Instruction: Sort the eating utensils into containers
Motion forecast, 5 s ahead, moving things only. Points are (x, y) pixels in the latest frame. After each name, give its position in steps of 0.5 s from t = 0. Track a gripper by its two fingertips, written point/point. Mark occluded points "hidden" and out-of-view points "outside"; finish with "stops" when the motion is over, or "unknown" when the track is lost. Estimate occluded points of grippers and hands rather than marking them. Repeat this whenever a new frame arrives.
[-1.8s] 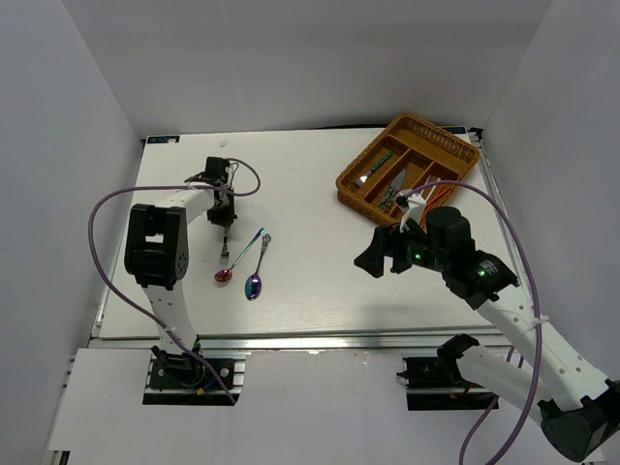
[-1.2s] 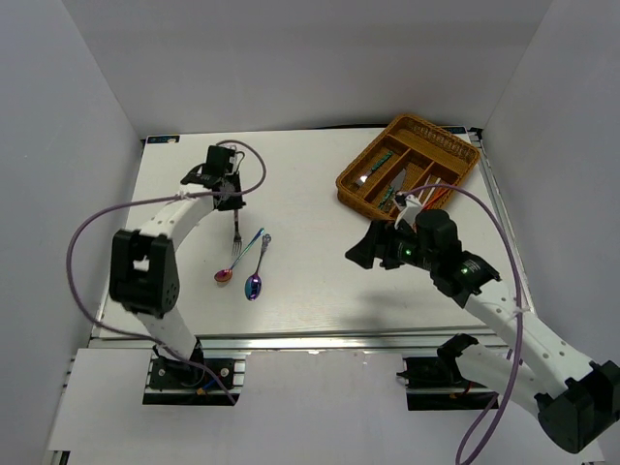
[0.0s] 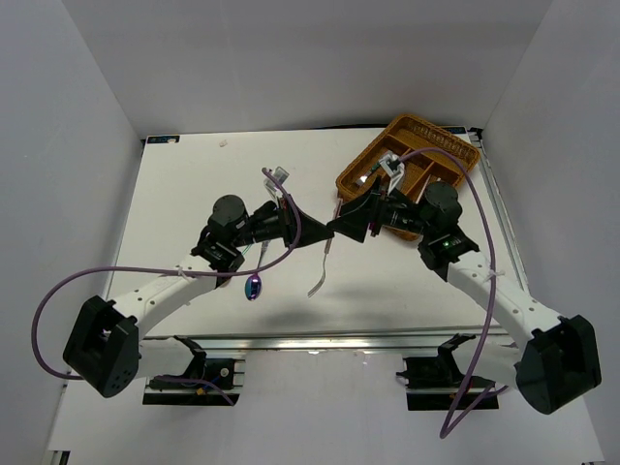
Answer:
silver fork with pink handle: (327, 248) (339, 228) (364, 180) (373, 165) (371, 170) stops
large iridescent oval spoon: (258, 267) (258, 267) (258, 267) (258, 267) (258, 267) (258, 267) (258, 267) (258, 267) (291, 264) (356, 202) hidden
robot's left gripper: (333, 231)/(333, 232) (334, 228)/(337, 232) (252, 203)/(285, 202) (224, 235)/(258, 237) (218, 233)/(252, 234) (184, 234)/(218, 223) (138, 240)/(170, 216) (138, 241)/(170, 216) (136, 242)/(168, 217) (141, 240)/(173, 217) (162, 233)/(196, 216)
robot's right gripper: (326, 223)/(333, 210) (327, 215)/(327, 214) (379, 144)/(381, 145) (389, 139)/(390, 141) (380, 131)/(399, 145) (338, 158)/(367, 161) (247, 238)/(276, 234) (254, 262)/(271, 261) (288, 262)/(288, 262) (353, 181)/(353, 181) (412, 139)/(412, 139)

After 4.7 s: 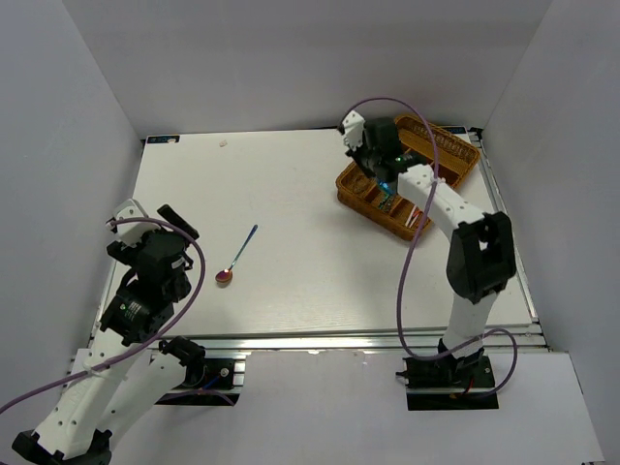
large iridescent oval spoon: (379, 174) hidden (427, 142) hidden (424, 147) stops
thin iridescent round spoon: (236, 255) (236, 255) (236, 255) (236, 255) (236, 255) (236, 255) (236, 255) (236, 253) (243, 258) (262, 260) (289, 259)
robot's left gripper: (143, 238)/(175, 216) (166, 233)/(200, 217) (169, 232)/(203, 217) (174, 232)/(208, 218) (203, 226)/(237, 220) (226, 227)/(255, 226) (224, 261)/(248, 260) (236, 261)/(236, 261) (242, 265)/(242, 265) (266, 267)/(266, 267) (294, 267)/(294, 267)
robot's right gripper: (366, 162)/(366, 162) (415, 136)/(415, 136) (426, 136)/(426, 136) (421, 144)/(435, 122) (410, 100)/(441, 89) (373, 209)/(397, 206) (372, 221)/(394, 216) (370, 222)/(392, 215) (363, 225)/(381, 224) (335, 242)/(349, 246) (300, 237)/(312, 240)

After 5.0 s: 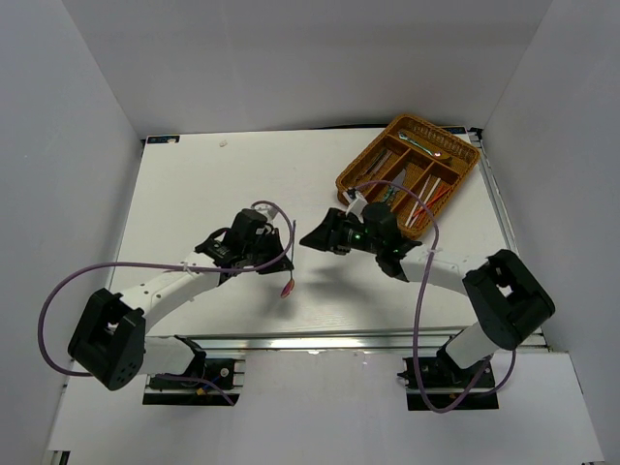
thin iridescent round spoon: (291, 259) (300, 256) (303, 249) hidden hidden hidden hidden hidden (421, 139) stops
robot's left gripper: (293, 267)/(293, 267) (302, 264)/(302, 264) (287, 255)/(313, 251) (217, 238)/(251, 233) (221, 243)/(255, 241) (224, 243)/(257, 242) (224, 243)/(257, 241) (223, 242)/(256, 241) (202, 241)/(237, 234) (174, 240)/(210, 226) (151, 239)/(186, 219)
robot's right gripper: (301, 240)/(313, 242) (293, 237)/(305, 240) (300, 231)/(300, 231) (387, 141)/(387, 141) (433, 124)/(433, 124) (430, 124)/(431, 123) (423, 132)/(429, 124) (424, 117)/(445, 99) (416, 91)/(442, 83) (416, 164)/(448, 166) (432, 224)/(466, 225)

